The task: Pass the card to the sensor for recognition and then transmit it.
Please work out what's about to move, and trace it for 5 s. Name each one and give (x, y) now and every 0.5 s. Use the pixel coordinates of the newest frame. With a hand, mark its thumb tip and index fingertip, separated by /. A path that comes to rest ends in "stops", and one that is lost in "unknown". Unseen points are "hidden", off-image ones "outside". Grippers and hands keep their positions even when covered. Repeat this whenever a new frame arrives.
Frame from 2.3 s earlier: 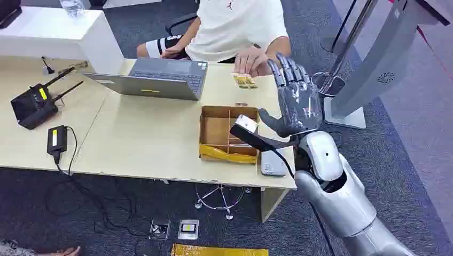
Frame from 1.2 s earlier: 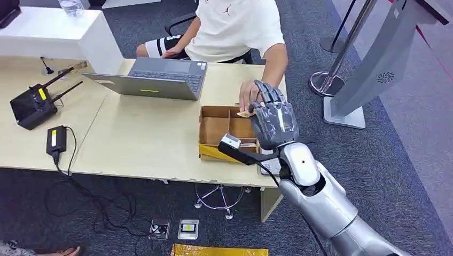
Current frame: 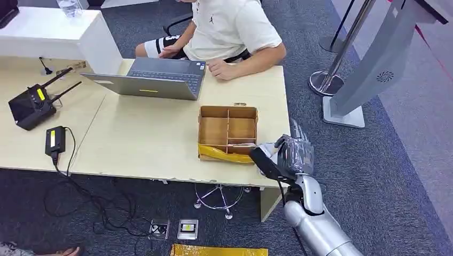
yellow patterned card: hidden hidden hidden (281, 77) hidden hidden hidden (222, 97) (224, 94) stops
robot hand: (277, 142)/(292, 119) (280, 149)/(292, 132) (282, 148)/(294, 130) (282, 92)/(306, 56) (273, 67)/(292, 33) (261, 72)/(279, 35) (229, 115)/(229, 66) (208, 165)/(193, 123) (212, 168)/(202, 127) (221, 162)/(217, 122) (227, 160)/(226, 122)
human hand on the right: (210, 66)/(211, 70) (209, 65)/(211, 71) (210, 66)/(211, 73) (224, 64)/(223, 75) (242, 70)/(241, 83) (253, 70)/(252, 81) (242, 81)/(239, 92) (228, 88)/(231, 101) (223, 85)/(225, 98) (222, 82)/(221, 96) (222, 83)/(220, 96)

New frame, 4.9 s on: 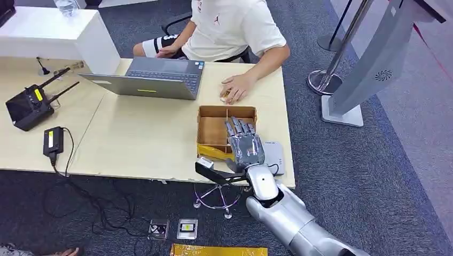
robot hand: (228, 161)/(226, 122) (225, 158)/(226, 121) (222, 156)/(225, 121) (221, 155)/(226, 121) (229, 152)/(237, 119) (243, 147)/(252, 117) (250, 146)/(258, 115) (250, 150)/(257, 116) (249, 153)/(254, 117) (246, 155)/(251, 117) (241, 156)/(245, 119)

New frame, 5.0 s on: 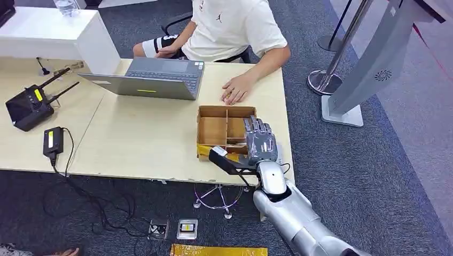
brown printed card: (241, 145) (241, 145) (241, 145) hidden hidden hidden hidden hidden hidden (241, 86) (239, 140)
robot hand: (241, 156)/(245, 119) (240, 151)/(243, 127) (234, 147)/(240, 119) (226, 144)/(231, 120) (222, 129)/(228, 105) (218, 115)/(225, 90) (217, 91)/(224, 64) (219, 59)/(223, 30) (248, 67)/(255, 41) (299, 94)/(315, 51) (389, 182)/(406, 160)
human hand on the right: (222, 88)/(222, 98) (222, 88)/(222, 98) (222, 88)/(222, 98) (222, 88)/(222, 98) (225, 83)/(225, 93) (228, 78)/(229, 88) outside outside outside (246, 74)/(244, 84) (236, 133)/(239, 138)

